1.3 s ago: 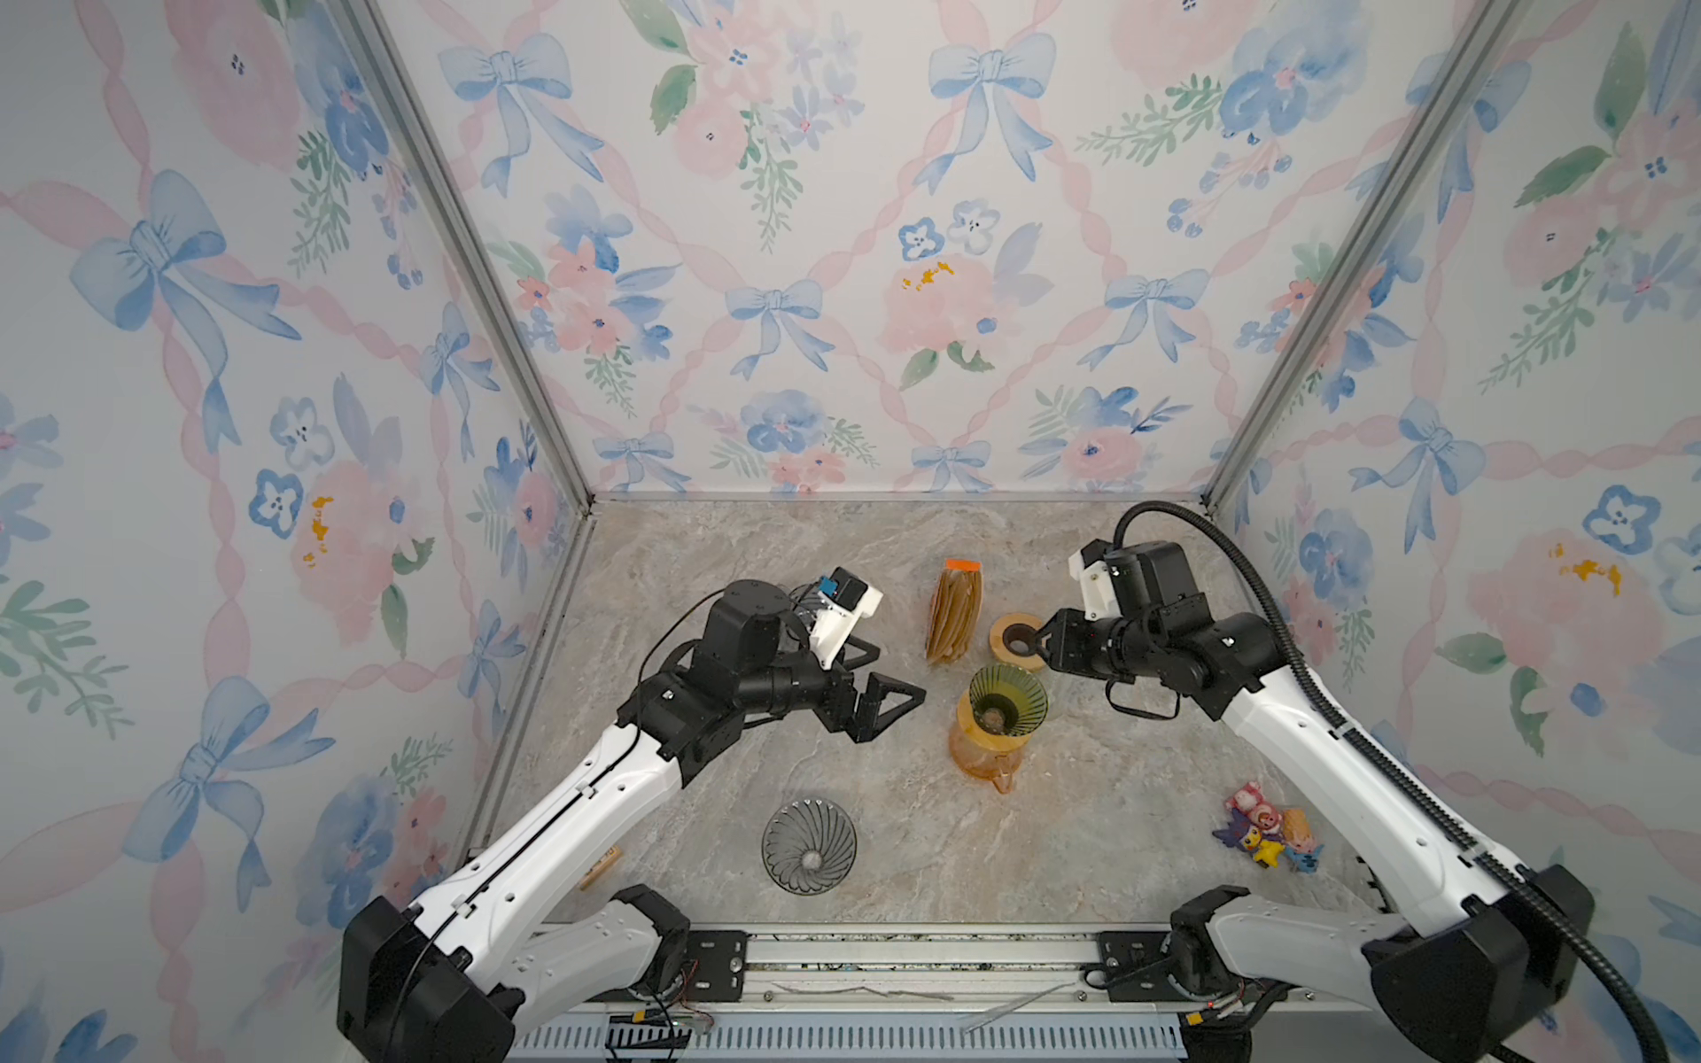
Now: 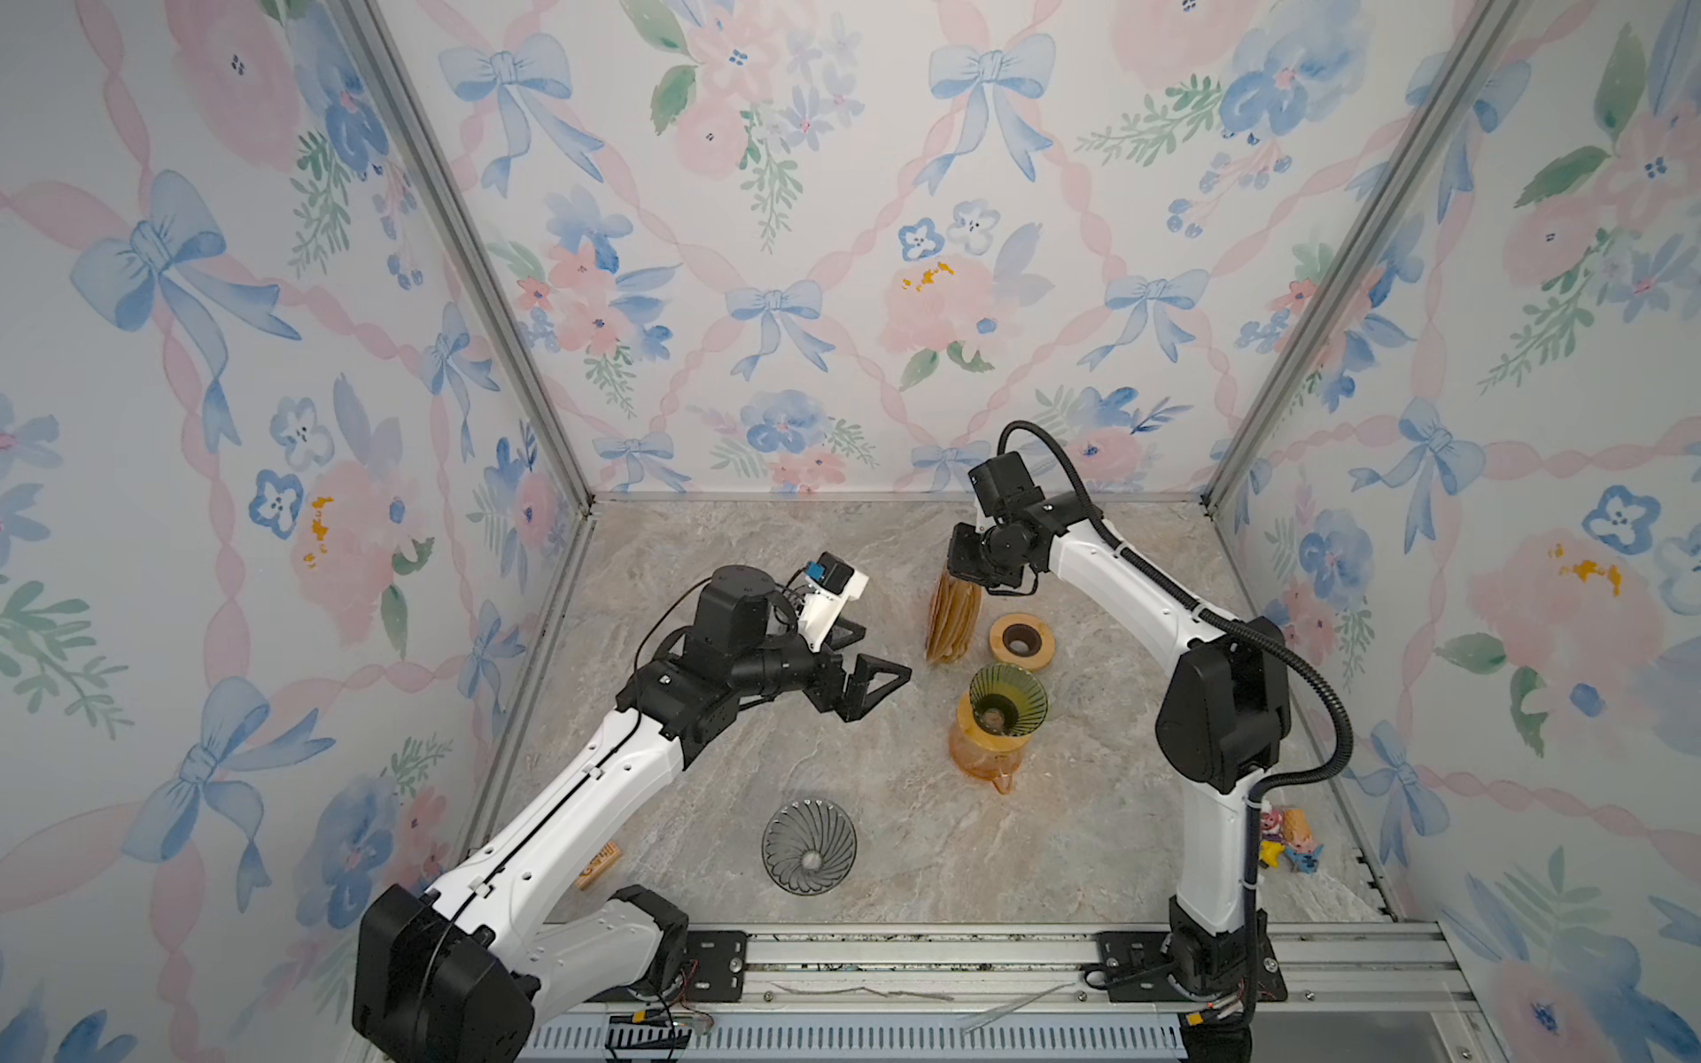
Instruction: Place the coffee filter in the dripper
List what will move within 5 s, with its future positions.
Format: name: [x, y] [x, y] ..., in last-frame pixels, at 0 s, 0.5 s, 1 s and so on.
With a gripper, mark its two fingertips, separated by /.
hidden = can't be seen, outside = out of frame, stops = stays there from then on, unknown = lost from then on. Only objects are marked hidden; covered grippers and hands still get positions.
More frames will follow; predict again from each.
brown paper coffee filter: [965, 614] [965, 614] [965, 614] [965, 614] [966, 614] [973, 609] [991, 596] [1038, 594] [1060, 655] [1047, 691] [1025, 701]
robot's right gripper: [952, 568]/[962, 571] [954, 575]/[963, 578] [952, 584]/[961, 587] [954, 592]/[957, 593] [955, 600]/[957, 600] [963, 583]/[965, 583] [980, 559]/[982, 560] [1030, 553]/[1032, 553] [1056, 629]/[1058, 629] [1019, 674]/[1021, 674] [999, 681]/[1010, 676]

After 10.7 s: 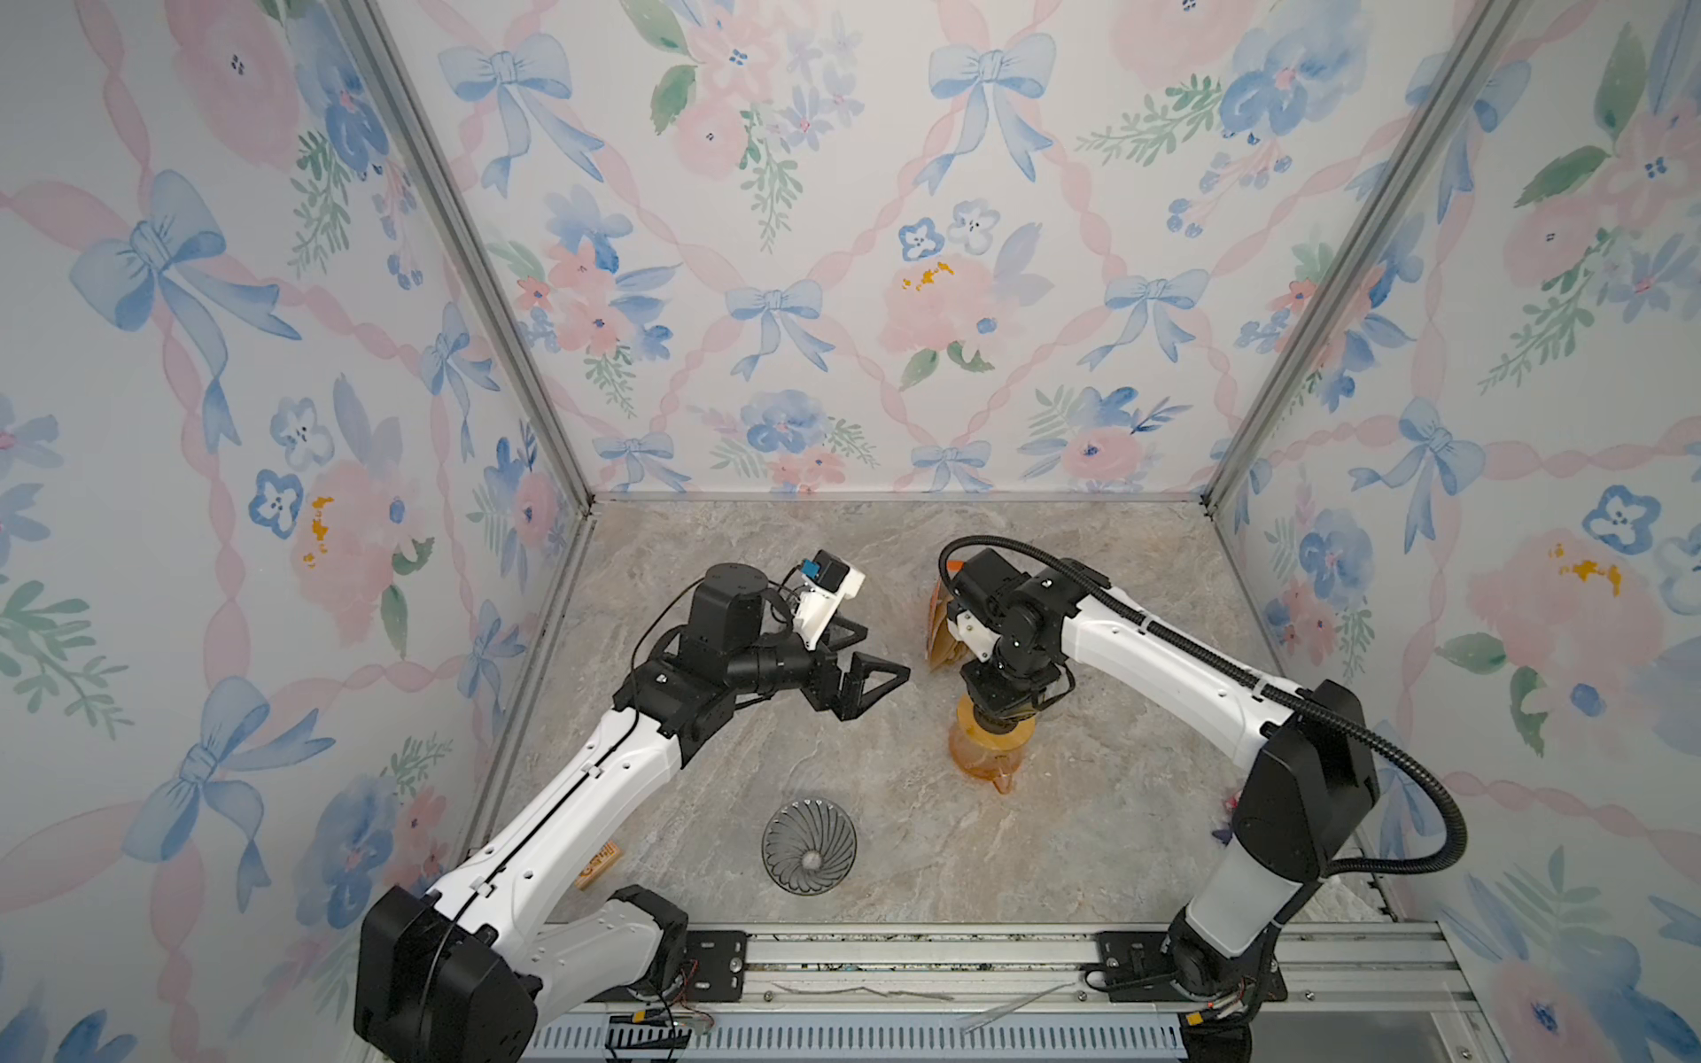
robot's left gripper: [867, 634]/[907, 674] [867, 634]/[907, 674] [867, 634]/[907, 673] [841, 642]/[890, 675] [792, 712]/[851, 722] [757, 723]/[818, 714] [752, 657]/[802, 643] [774, 617]/[812, 608] [779, 610]/[807, 605] stops
robot's right gripper: [984, 710]/[999, 702] [991, 706]/[1005, 698] [1000, 692]/[1009, 688] [1016, 684]/[1033, 679] [1014, 698]/[1078, 678] [1020, 693]/[1080, 674] [1031, 695]/[1093, 677] stops

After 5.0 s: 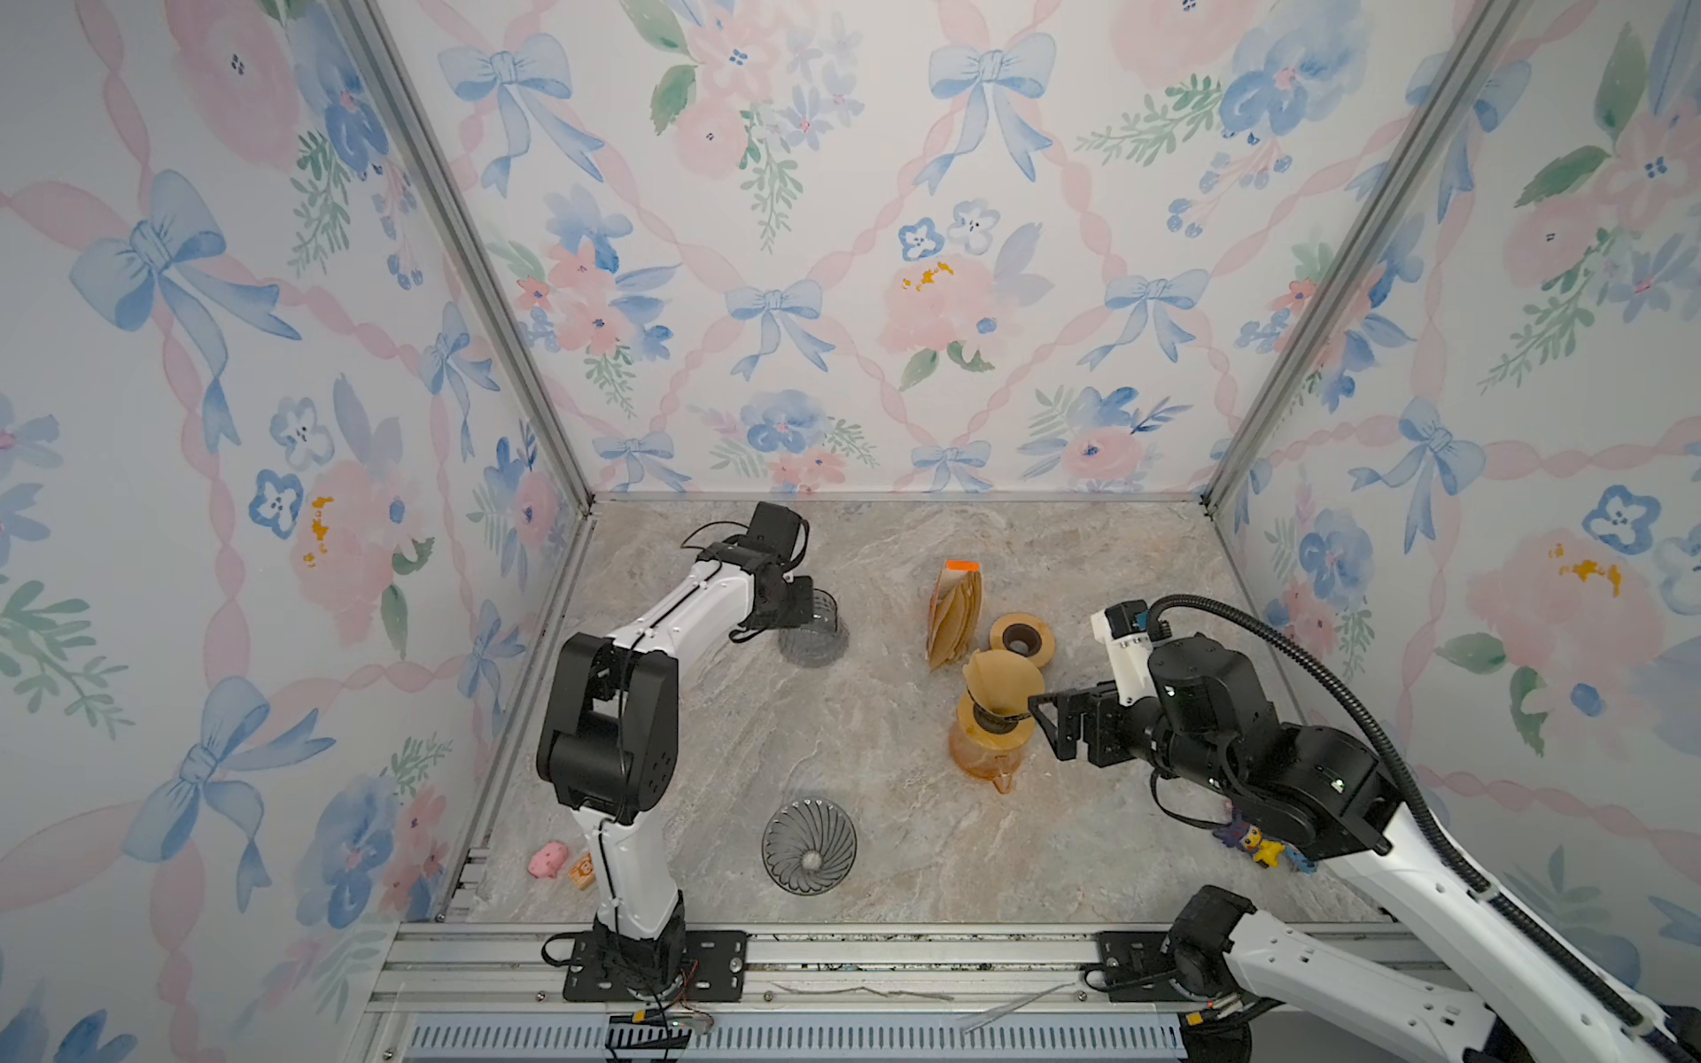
grey glass carafe: [813, 627] [837, 651] [847, 674] [857, 698] stops
robot's left gripper: [787, 615]/[797, 615] [812, 633]/[819, 634] [834, 664]/[841, 666] [836, 686]/[847, 689] [836, 684]/[853, 688] [829, 646]/[873, 652] [801, 650]/[858, 672] stops
robot's right gripper: [1030, 703]/[1095, 689] [1030, 710]/[1096, 696] [1031, 709]/[1097, 696] [1032, 709]/[1099, 695] [1030, 706]/[1097, 696] [1048, 651]/[1107, 661] [1069, 616]/[1114, 638] [1064, 623]/[1094, 645] [1050, 632]/[1076, 654] [1041, 644]/[1063, 664] [1032, 640]/[1049, 657]

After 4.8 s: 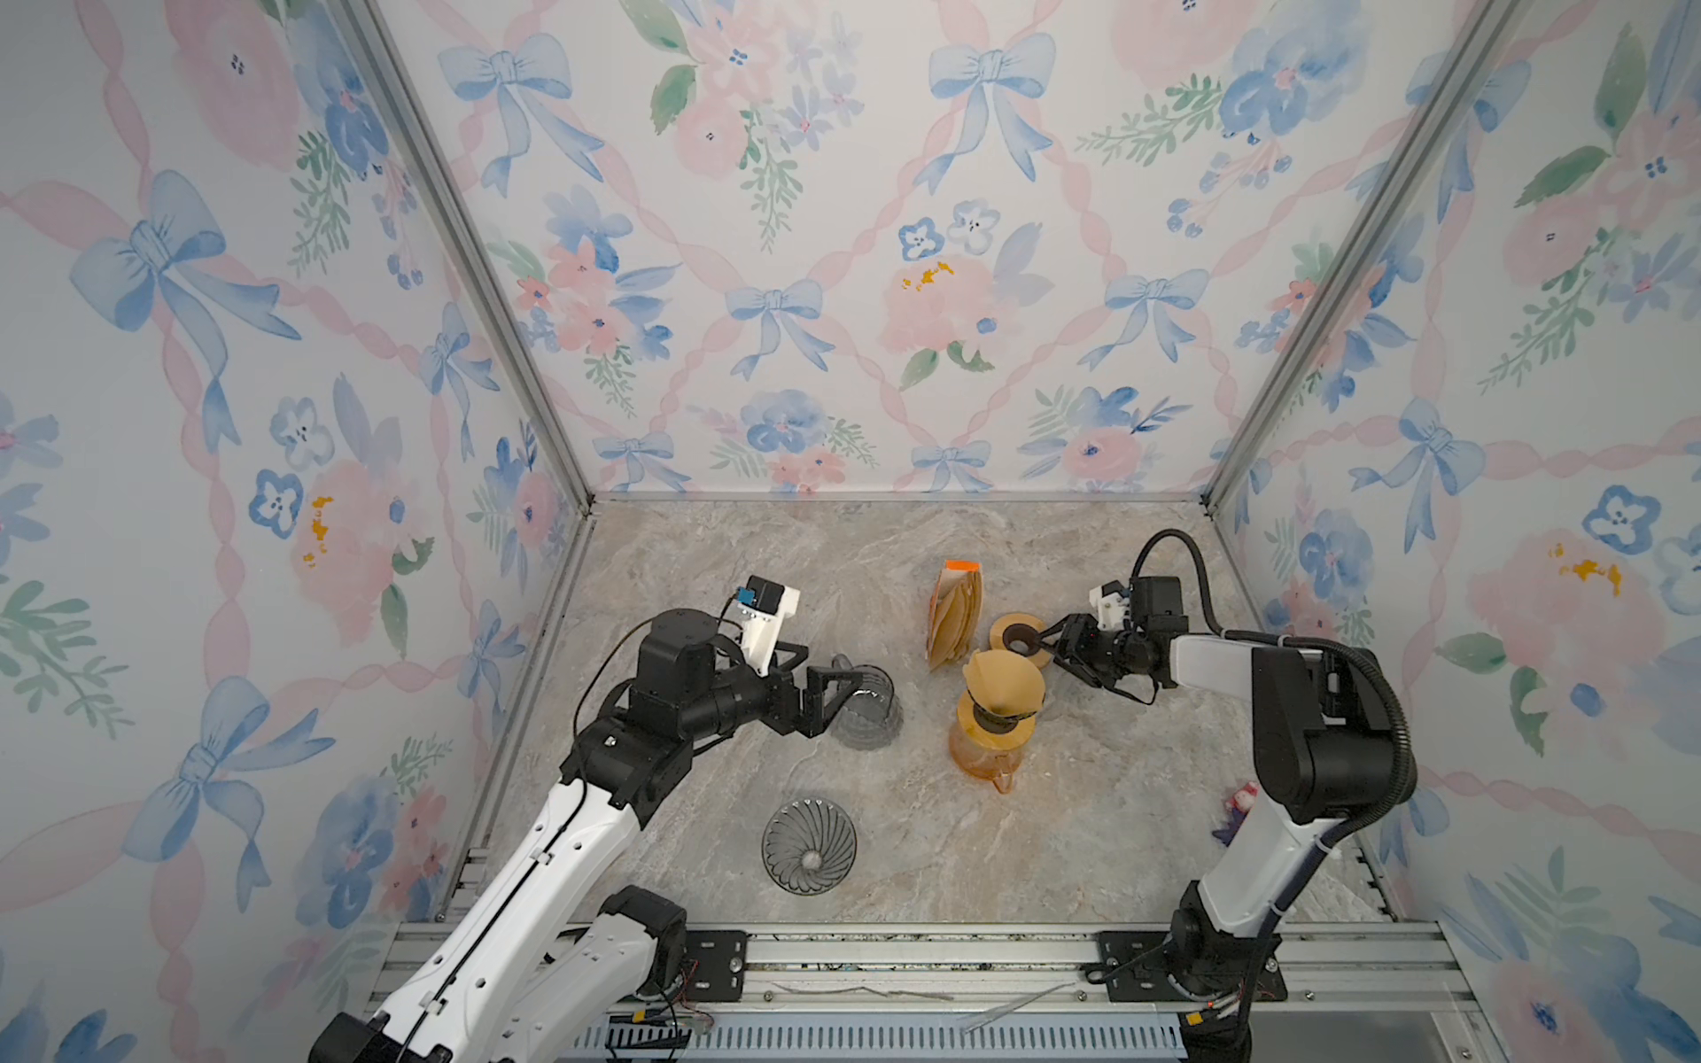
wooden ring holder: [1021, 640] [1019, 639] [1018, 638] [1035, 639] [1052, 642] [1053, 653] [1049, 662] [1073, 628] [1052, 616] [1009, 606] [962, 600]
robot's left gripper: [808, 652]/[860, 678] [814, 654]/[864, 681] [814, 655]/[864, 681] [815, 656]/[864, 682] [815, 656]/[865, 682] [815, 656]/[865, 682] [814, 656]/[864, 681] [812, 657]/[862, 676] [844, 645]/[889, 655] [876, 633]/[906, 633] [905, 614]/[917, 612]
robot's right gripper: [1034, 641]/[1054, 660] [1033, 640]/[1047, 655] [1035, 638]/[1044, 647] [1037, 628]/[1044, 634] [1067, 629]/[1074, 631] [1052, 640]/[1066, 641] [1047, 645]/[1058, 645] [1076, 614]/[1086, 615] [1083, 606]/[1093, 607] [1022, 604]/[1028, 605] [980, 596]/[983, 598]

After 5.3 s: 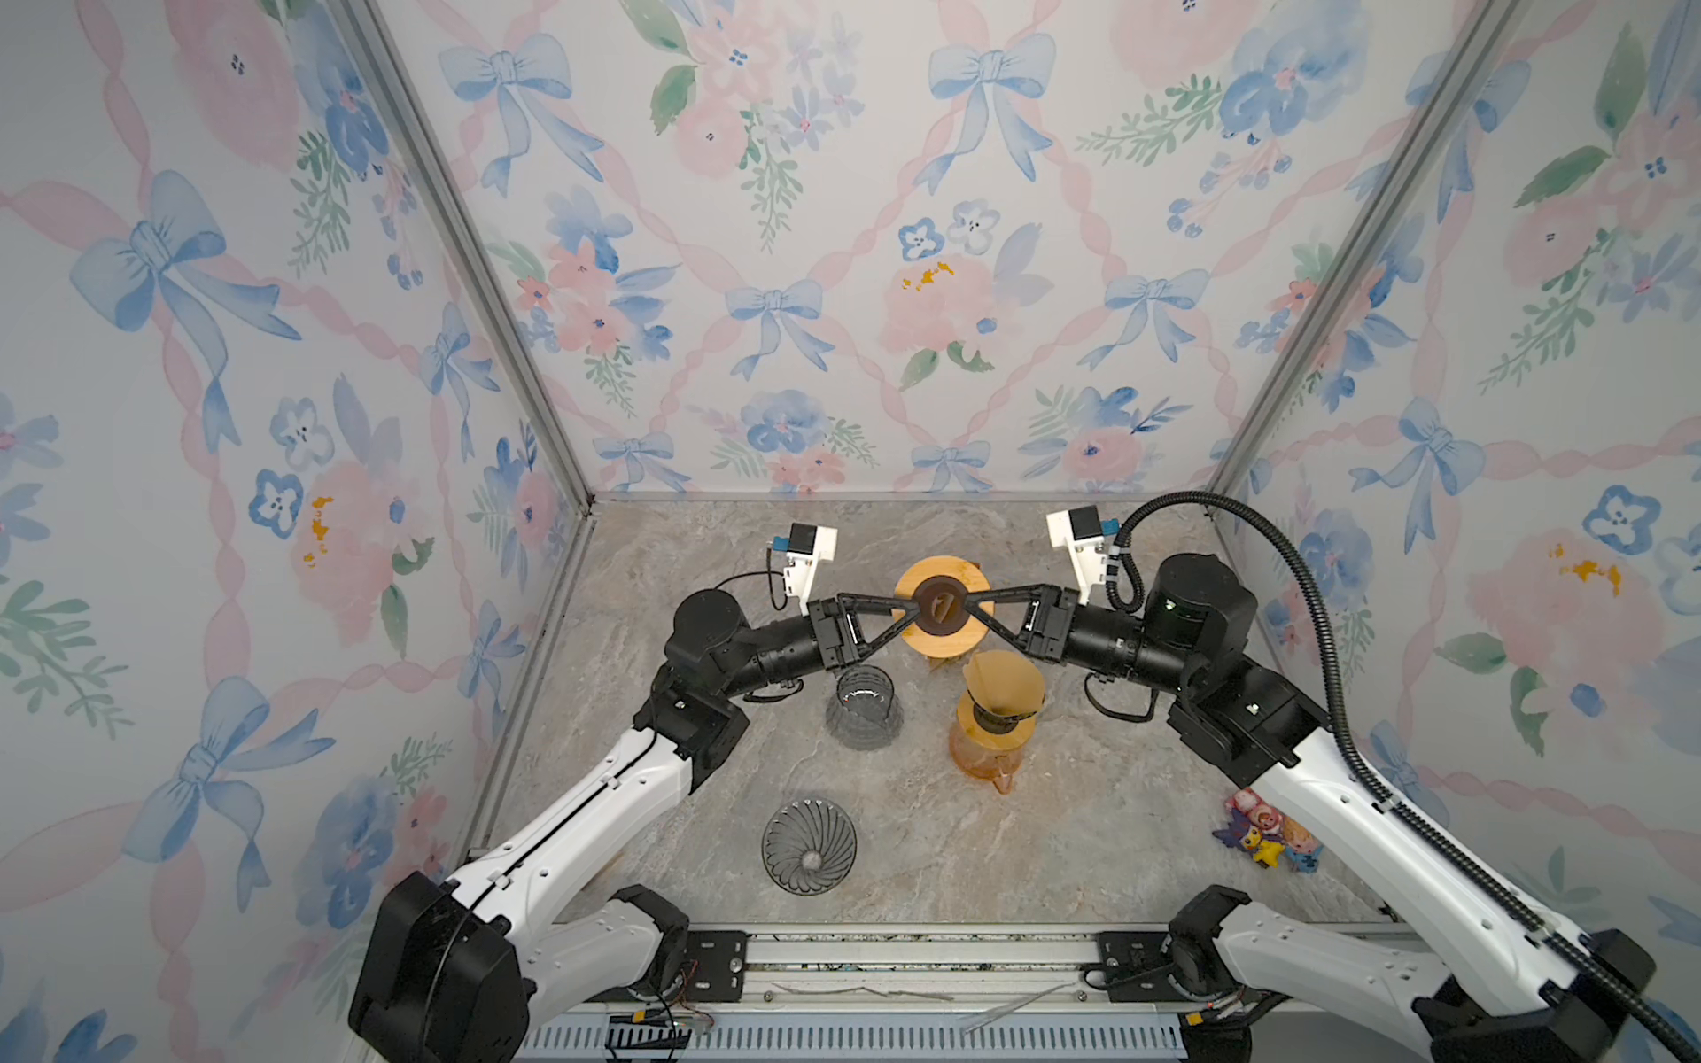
wooden ring holder: [941, 606] [932, 610] [912, 617] [888, 649] [876, 673] stops
robot's left gripper: [912, 615]/[919, 609] [907, 611]/[910, 608] [887, 621]/[888, 619] [858, 657]/[860, 654] [854, 681]/[856, 677] [851, 690]/[853, 685] [850, 692]/[853, 687] [848, 687]/[853, 678] [833, 688]/[843, 677] [817, 695]/[829, 683] [789, 719]/[809, 709]
robot's right gripper: [965, 601]/[968, 603] [958, 599]/[961, 601] [952, 613]/[966, 619] [976, 661]/[1016, 651] [957, 691]/[1010, 670] [953, 700]/[1006, 674] [954, 698]/[1010, 673] [956, 699]/[1011, 673] [958, 699]/[1014, 674] [952, 713]/[1009, 684] [911, 749]/[966, 713]

